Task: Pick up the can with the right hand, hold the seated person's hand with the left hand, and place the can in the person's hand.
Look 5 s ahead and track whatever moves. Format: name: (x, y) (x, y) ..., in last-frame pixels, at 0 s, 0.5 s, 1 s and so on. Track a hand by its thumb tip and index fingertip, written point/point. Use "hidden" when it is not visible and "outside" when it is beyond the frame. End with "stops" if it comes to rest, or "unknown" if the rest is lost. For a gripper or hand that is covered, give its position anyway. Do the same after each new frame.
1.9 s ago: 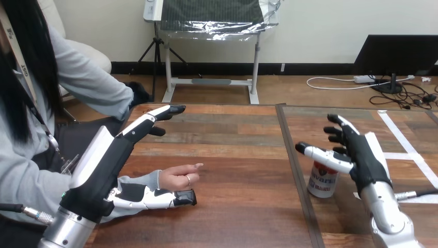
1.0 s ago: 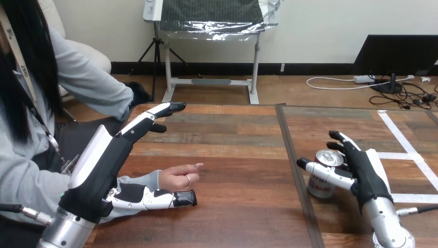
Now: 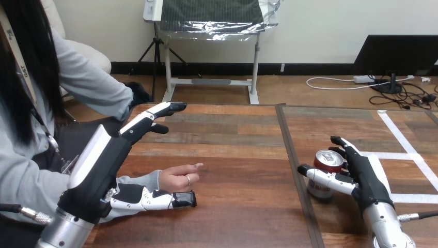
right robot hand: (299, 169)/(331, 138) (299, 170)/(331, 140) (299, 172)/(330, 142) (302, 174)/(328, 145) (305, 174)/(326, 148) (306, 172)/(329, 151) (307, 171)/(331, 153) (307, 171)/(331, 153) (305, 171)/(329, 153) (304, 171)/(326, 152) (301, 171)/(323, 151)

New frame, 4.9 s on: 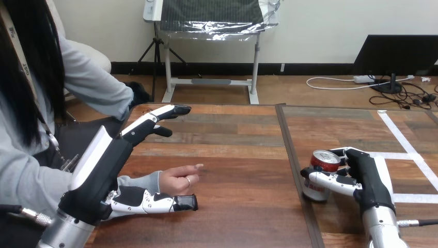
red and white drink can: (320, 175) (317, 171) (314, 164) (309, 155) (307, 148) (307, 146) (306, 146) stops
left robot hand: (196, 203)/(190, 109) (196, 202)/(190, 110) (196, 202)/(189, 111) (193, 204)/(187, 113) (186, 208)/(184, 118) (175, 213)/(179, 128) (163, 209)/(173, 131) (152, 202)/(167, 132) (148, 206)/(165, 141) (148, 213)/(164, 153) (149, 219)/(162, 162)
right robot hand: (301, 172)/(324, 152) (298, 169)/(321, 147) (295, 164)/(318, 140) (291, 156)/(312, 130) (288, 150)/(308, 124) (288, 149)/(307, 122) (287, 148)/(306, 122) (286, 149)/(305, 122) (285, 149)/(304, 122) stops
human hand: (203, 166)/(198, 176) (203, 167)/(198, 177) (204, 168)/(198, 178) (204, 168)/(198, 178) (205, 168)/(199, 178) (204, 169)/(199, 179) (204, 170)/(199, 179) (205, 171)/(199, 180) (206, 173)/(199, 182) (207, 175)/(200, 184) (209, 178)/(201, 186)

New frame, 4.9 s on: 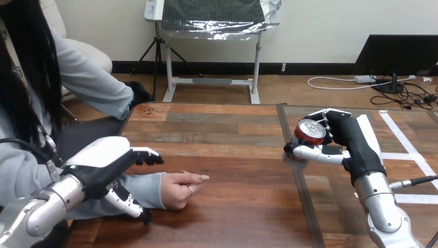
red and white drink can: (304, 145) (303, 141) (302, 138) (301, 137) (300, 136) (299, 137) (297, 138) (295, 141) (291, 145) (287, 150) (278, 156)
left robot hand: (149, 219)/(163, 161) (150, 221)/(160, 167) (151, 222)/(158, 170) (152, 220)/(156, 170) (154, 218)/(156, 170) (154, 216)/(157, 169) (155, 214)/(158, 170) (154, 214)/(158, 171) (156, 213)/(160, 171) (159, 212)/(164, 170) (165, 209)/(171, 168)
right robot hand: (285, 147)/(302, 120) (283, 145)/(301, 116) (282, 143)/(299, 114) (282, 141)/(298, 112) (281, 141)/(296, 112) (279, 142)/(294, 113) (278, 144)/(293, 114) (276, 147)/(290, 117) (273, 152)/(286, 122) (269, 157)/(281, 127) (260, 163)/(271, 132)
human hand: (209, 177)/(201, 186) (211, 182)/(203, 189) (214, 186)/(204, 192) (216, 188)/(206, 193) (218, 188)/(208, 193) (220, 186)/(209, 193) (221, 186)/(211, 193) (221, 184)/(212, 193) (221, 184)/(212, 193) (221, 186)/(212, 195) (227, 182)/(219, 190)

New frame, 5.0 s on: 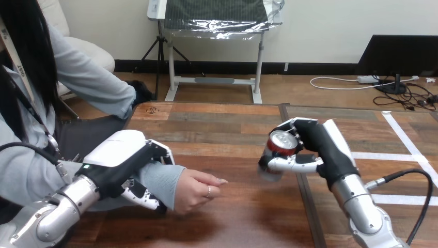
red and white drink can: (278, 156) (272, 156) (266, 157) (258, 156) (247, 146) (241, 140) (237, 141) (235, 144) stops
left robot hand: (165, 209)/(171, 168) (170, 209)/(177, 166) (176, 208)/(182, 164) (181, 208)/(188, 163) (186, 207)/(191, 160) (192, 206)/(195, 154) (199, 206)/(200, 149) (204, 207)/(204, 147) (206, 208)/(205, 147) stops
right robot hand: (260, 163)/(271, 132) (254, 164)/(265, 133) (249, 166)/(259, 135) (241, 164)/(250, 133) (230, 155)/(238, 123) (223, 152)/(231, 118) (219, 154)/(226, 119) (217, 158)/(224, 122) (218, 160)/(224, 123) (218, 160)/(224, 123) (218, 161)/(222, 119)
human hand: (227, 182)/(219, 190) (229, 169)/(235, 195) (232, 157)/(252, 199) (234, 150)/(260, 197) (230, 140)/(263, 185) (223, 131)/(258, 171) (219, 126)/(251, 166) (219, 128)/(247, 171) stops

